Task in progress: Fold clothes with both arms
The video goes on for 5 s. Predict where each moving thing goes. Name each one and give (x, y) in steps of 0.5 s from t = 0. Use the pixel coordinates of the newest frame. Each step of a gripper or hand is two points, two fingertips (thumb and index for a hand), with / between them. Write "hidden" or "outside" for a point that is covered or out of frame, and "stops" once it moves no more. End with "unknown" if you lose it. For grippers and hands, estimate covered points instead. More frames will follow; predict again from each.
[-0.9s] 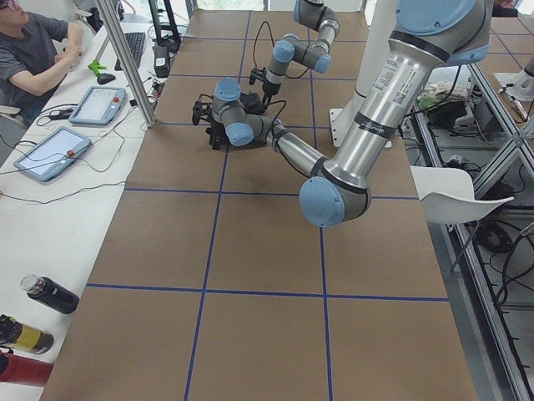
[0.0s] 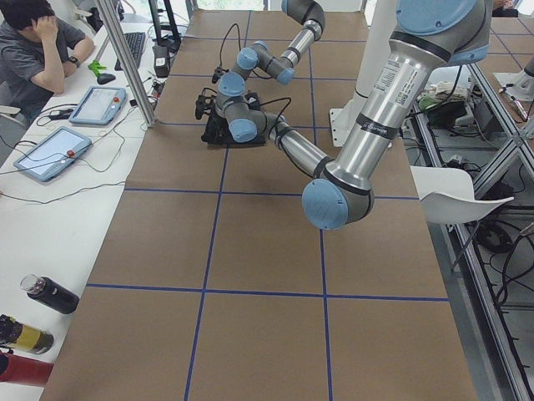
black shirt: (233, 119) (219, 117) stops
human hand on the left: (35, 25)/(40, 17) (29, 29)/(29, 11) (38, 29)/(37, 12) (51, 28)/(49, 15) (57, 28)/(54, 17) (42, 29)/(38, 18) (26, 31)/(23, 19) (19, 32)/(16, 20) (27, 31)/(24, 19) (34, 30)/(32, 19) (36, 30)/(34, 19)
human hand on the right: (60, 64)/(57, 73) (64, 53)/(60, 63) (65, 41)/(60, 45) (66, 29)/(60, 27) (66, 18)/(60, 11) (63, 13)/(58, 7) (60, 8)/(56, 3) (57, 7)/(53, 1) (56, 11)/(50, 6) (55, 15)/(47, 10) (54, 16)/(46, 11)
robot's left gripper: (217, 143)/(221, 124) (223, 142)/(227, 123) (223, 143)/(227, 123) (224, 141)/(228, 121) (227, 136)/(230, 116) (228, 138)/(231, 118) (227, 140)/(230, 120) (213, 151)/(220, 133) (194, 200)/(209, 183) (222, 267)/(234, 242) (250, 287)/(258, 259)
robot's right gripper: (224, 108)/(224, 108) (205, 103)/(205, 103) (210, 101)/(211, 97) (213, 97)/(213, 92) (195, 92)/(195, 92) (195, 90)/(196, 88) (210, 86)/(213, 76) (219, 65)/(221, 55) (236, 42)/(236, 33) (260, 24)/(258, 15) (275, 15)/(273, 7)

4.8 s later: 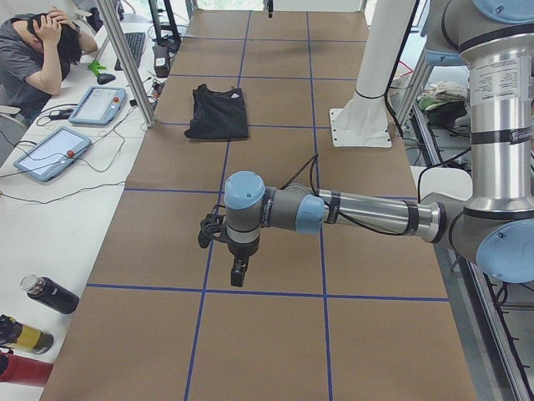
human hand on the left: (38, 30)/(36, 18) (35, 31)/(33, 19) (32, 30)/(30, 18) (32, 29)/(34, 18) (43, 30)/(50, 22) (55, 30)/(66, 26) (61, 30)/(74, 28) (64, 30)/(76, 28) (66, 29)/(78, 29) stops
human hand on the right: (54, 17)/(46, 12) (54, 16)/(46, 11) (53, 14)/(45, 9) (53, 14)/(46, 10) (58, 19)/(51, 19) (62, 25)/(55, 28) (65, 28)/(59, 33) (67, 28)/(62, 33) stops
robot's left gripper: (239, 283)/(247, 256) (252, 289)/(263, 261) (256, 296)/(265, 265) (253, 296)/(261, 264) (249, 292)/(258, 262) (251, 287)/(261, 258) stops
robot's right gripper: (270, 18)/(268, 10) (276, 14)/(274, 6) (278, 12)/(277, 4) stops

